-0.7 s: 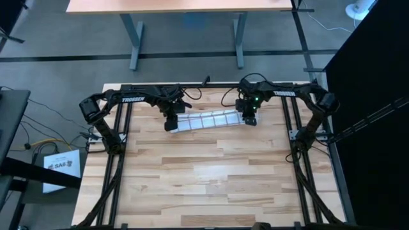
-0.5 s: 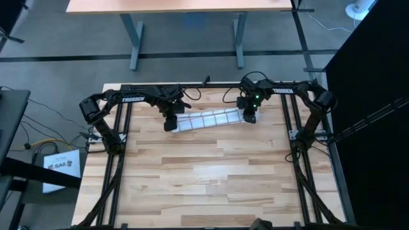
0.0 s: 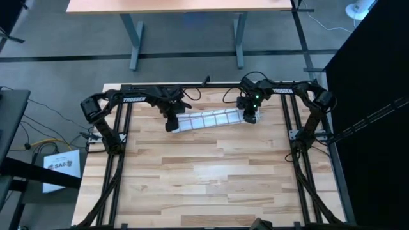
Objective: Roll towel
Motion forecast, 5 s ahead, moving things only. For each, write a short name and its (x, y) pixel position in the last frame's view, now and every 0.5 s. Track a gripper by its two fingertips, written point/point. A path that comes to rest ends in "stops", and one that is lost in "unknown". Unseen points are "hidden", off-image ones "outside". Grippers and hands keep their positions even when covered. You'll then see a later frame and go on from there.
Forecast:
left gripper: (177, 127)/(177, 124) (175, 123)/(175, 119) (173, 118)/(173, 114) (175, 116)/(174, 112) (183, 116)/(182, 114) (173, 117)/(173, 116) (171, 118)/(171, 117) (168, 121)/(168, 119) (164, 123)/(164, 122) (160, 126)/(160, 125) (162, 126)/(162, 125)
right gripper: (245, 118)/(245, 115) (246, 119)/(245, 116) (246, 120)/(246, 117) (246, 118)/(246, 115) (244, 111)/(244, 109) (250, 108)/(250, 107) (250, 111)/(250, 109) (249, 115)/(249, 114) (249, 120)/(249, 119) (248, 125)/(248, 124) (248, 127)/(248, 126)

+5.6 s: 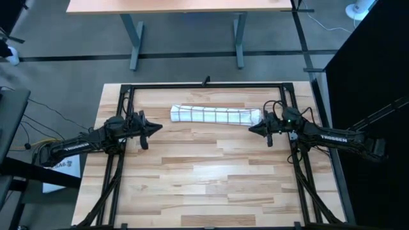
left gripper: (163, 127)/(163, 125) (158, 131)/(158, 130) (156, 134)/(156, 132) (159, 144)/(159, 143) stops
right gripper: (248, 130)/(248, 128) (249, 129)/(249, 128) (254, 133)/(254, 132) (256, 141)/(256, 140) stops

